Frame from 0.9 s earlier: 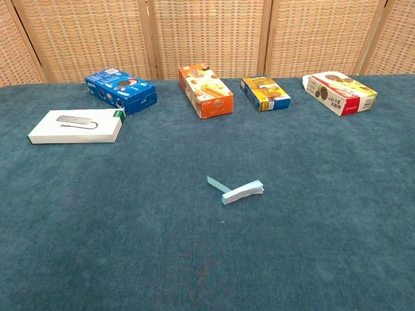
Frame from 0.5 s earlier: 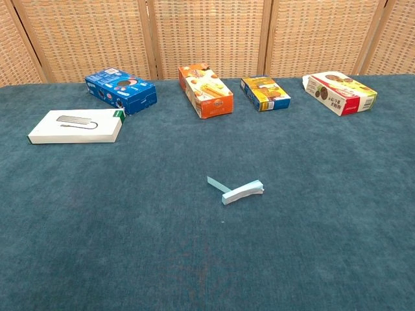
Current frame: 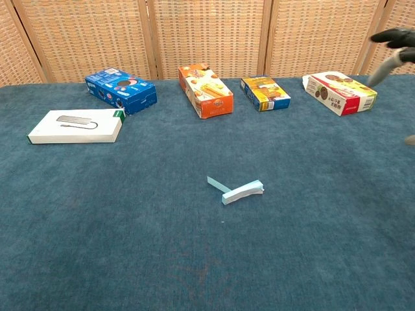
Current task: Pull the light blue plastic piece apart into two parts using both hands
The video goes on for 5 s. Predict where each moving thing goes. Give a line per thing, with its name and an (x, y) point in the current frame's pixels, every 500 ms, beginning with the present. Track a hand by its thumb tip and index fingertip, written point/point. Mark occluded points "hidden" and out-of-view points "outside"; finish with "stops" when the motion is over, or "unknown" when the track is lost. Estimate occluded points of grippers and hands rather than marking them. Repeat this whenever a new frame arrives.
light blue sticky note pad: (243, 192) (243, 192) (243, 192) (243, 192) (243, 192) (243, 192) (239, 190) (229, 173) (218, 160) (200, 152) (202, 147)
light blue thin strip: (219, 185) (219, 185) (219, 185) (219, 185) (219, 185) (219, 185) (215, 186) (202, 168) (190, 153) (173, 143) (174, 139)
left robot hand: outside outside outside outside outside outside outside outside (73, 145)/(89, 114) (137, 149)/(152, 122) (165, 155)/(180, 128)
right robot hand: (406, 141)/(369, 85) (298, 174)/(267, 141) (250, 189)/(231, 167) (252, 190)/(239, 174) (254, 195)/(241, 181) (251, 196)/(245, 186) (245, 189)/(241, 183) (235, 173)/(230, 167) (224, 160)/(220, 153) (208, 152)/(205, 144) (209, 148)/(206, 140)

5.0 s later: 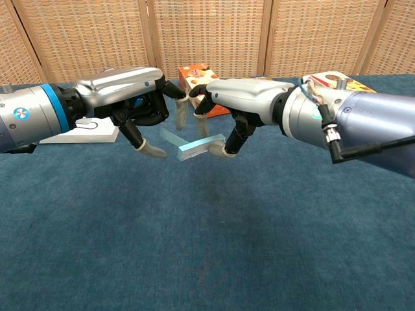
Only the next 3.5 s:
light blue sticky note pad: (202, 147) (207, 145) (213, 144) (216, 141) (236, 134) (253, 145) (265, 177) (267, 183)
light blue thin strip: (174, 139) (180, 137) (186, 138) (188, 137) (159, 132) (119, 136) (107, 169) (106, 177)
left robot hand: (165, 155)/(180, 128) (174, 143)/(180, 126) (178, 136)/(179, 130) (178, 136)/(178, 132) (148, 132)/(146, 128) (106, 136)/(105, 132) (70, 150)/(99, 100) outside
right robot hand: (209, 148)/(206, 140) (215, 146)/(211, 138) (219, 145)/(215, 137) (223, 141)/(220, 134) (243, 135)/(239, 128) (259, 145)/(255, 138) (264, 164)/(239, 113) (359, 127)/(335, 48)

